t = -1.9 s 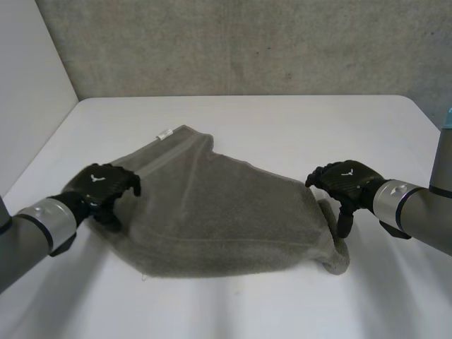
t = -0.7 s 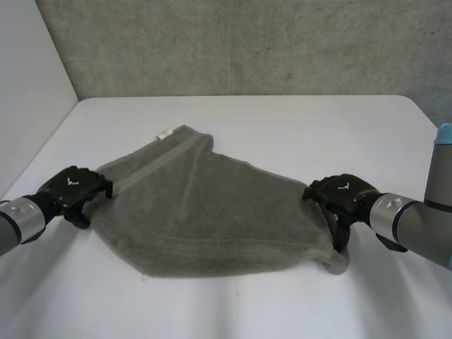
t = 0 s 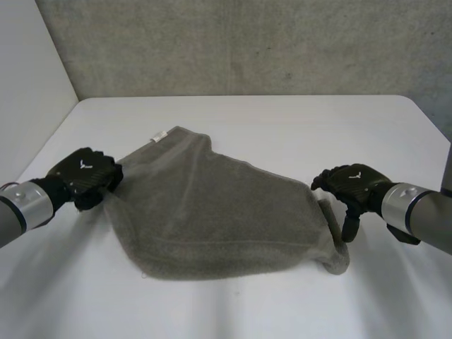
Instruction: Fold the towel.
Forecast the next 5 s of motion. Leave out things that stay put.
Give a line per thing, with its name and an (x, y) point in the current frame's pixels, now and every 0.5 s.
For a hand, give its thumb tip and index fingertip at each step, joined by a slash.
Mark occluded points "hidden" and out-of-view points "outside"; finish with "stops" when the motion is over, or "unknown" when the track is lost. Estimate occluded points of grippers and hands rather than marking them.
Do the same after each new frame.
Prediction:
grey towel: (213, 213) (213, 213) (226, 217) (235, 212) (237, 201) (237, 202) (237, 202) (245, 195) (248, 208) (241, 206) (234, 184)
left robot hand: (99, 198)/(112, 189) (110, 177)/(121, 169) (110, 164)/(122, 155) (124, 153)/(135, 143) (144, 149)/(153, 139) (143, 153)/(151, 144) (141, 159)/(150, 149) (126, 146)/(135, 136) (121, 175)/(131, 165) (128, 200)/(138, 190) (135, 199)/(145, 189)
right robot hand: (347, 239)/(313, 189) (340, 260)/(315, 237) (348, 214)/(321, 200) (338, 179)/(314, 157) (330, 177)/(307, 132) (331, 216)/(311, 177) (319, 239)/(304, 214) (344, 167)/(330, 149) (373, 156)/(355, 141) (368, 182)/(349, 169) (348, 190)/(332, 176)

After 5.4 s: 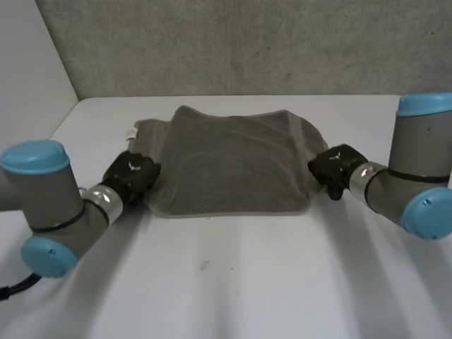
grey towel: (228, 166) (242, 185) (249, 192) (250, 193) (255, 195) (263, 210) (264, 211) (262, 204) (261, 206) (283, 210) (311, 214)
left robot hand: (141, 198)/(150, 188) (134, 233)/(148, 219) (118, 251)/(139, 217) (101, 251)/(120, 221) (74, 234)/(89, 214) (93, 215)/(107, 197) (125, 188)/(138, 173) (134, 174)/(146, 160) (128, 185)/(149, 136) (131, 192)/(154, 131) (136, 198)/(160, 133)
right robot hand: (333, 196)/(319, 182) (382, 200)/(367, 183) (400, 195)/(386, 176) (402, 193)/(388, 173) (433, 193)/(427, 170) (441, 195)/(427, 175) (405, 180)/(387, 164) (385, 165)/(372, 150) (395, 167)/(376, 121) (415, 182)/(400, 138) (435, 198)/(429, 167)

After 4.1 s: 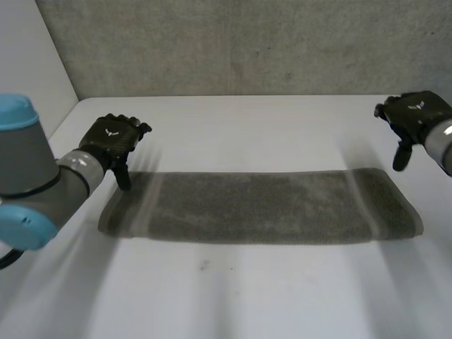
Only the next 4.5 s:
grey towel: (261, 206) (289, 211) (317, 215) (319, 218) (283, 219) (261, 220) (261, 220) (261, 220) (249, 220) (233, 222)
left robot hand: (126, 188)/(149, 130) (132, 193)/(155, 132) (137, 199)/(162, 134) (139, 201)/(164, 134) (137, 199)/(162, 130) (166, 207)/(196, 136) (217, 227)/(247, 156) (208, 237)/(225, 172) (178, 224)/(190, 154) (155, 200)/(163, 125)
right robot hand: (398, 168)/(376, 114) (419, 185)/(405, 144) (440, 202)/(435, 173) (411, 215)/(405, 188) (310, 223)/(287, 182) (289, 246)/(258, 193) (347, 270)/(320, 218) (345, 264)/(322, 224) (304, 241)/(283, 207) (240, 231)/(214, 187)

